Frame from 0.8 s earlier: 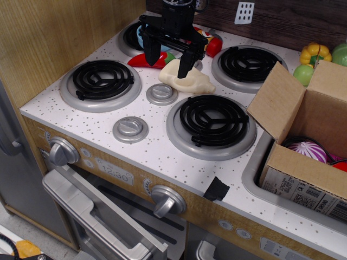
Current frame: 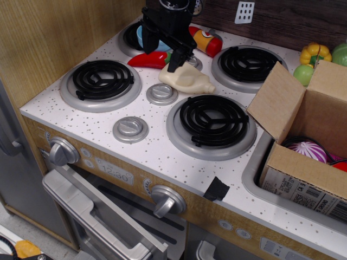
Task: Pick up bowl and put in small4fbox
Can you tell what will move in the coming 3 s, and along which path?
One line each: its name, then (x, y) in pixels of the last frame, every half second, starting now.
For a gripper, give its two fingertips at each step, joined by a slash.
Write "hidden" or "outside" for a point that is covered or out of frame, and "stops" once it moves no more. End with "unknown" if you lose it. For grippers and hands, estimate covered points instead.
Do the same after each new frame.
light blue bowl: (156, 38) (156, 38) (156, 38) (148, 35) (160, 33) (200, 32) (240, 32)
cream plastic jug: (186, 77) (186, 77) (186, 77) (192, 78) (197, 79) (198, 79) (200, 79)
black gripper: (148, 54)/(171, 72) (146, 40)/(164, 60) (146, 31)/(160, 52) (150, 41)/(157, 50) (171, 44)/(175, 47) (216, 38)/(223, 43) (262, 31)/(271, 39)

